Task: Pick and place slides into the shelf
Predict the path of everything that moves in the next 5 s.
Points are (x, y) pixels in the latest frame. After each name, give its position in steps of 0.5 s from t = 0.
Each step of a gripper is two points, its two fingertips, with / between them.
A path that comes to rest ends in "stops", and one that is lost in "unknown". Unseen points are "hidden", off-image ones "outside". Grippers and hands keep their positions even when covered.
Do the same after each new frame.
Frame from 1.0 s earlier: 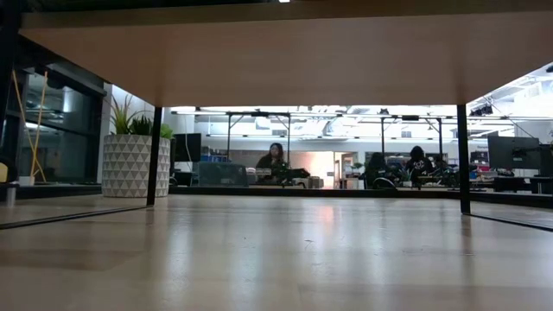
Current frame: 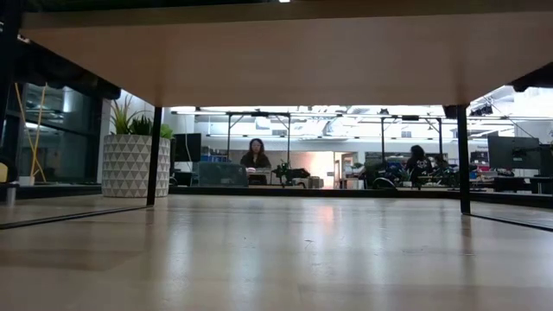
right gripper: (446, 112)/(444, 100) (441, 110)/(441, 101) (431, 108)/(434, 103) (426, 112)/(429, 108) stops

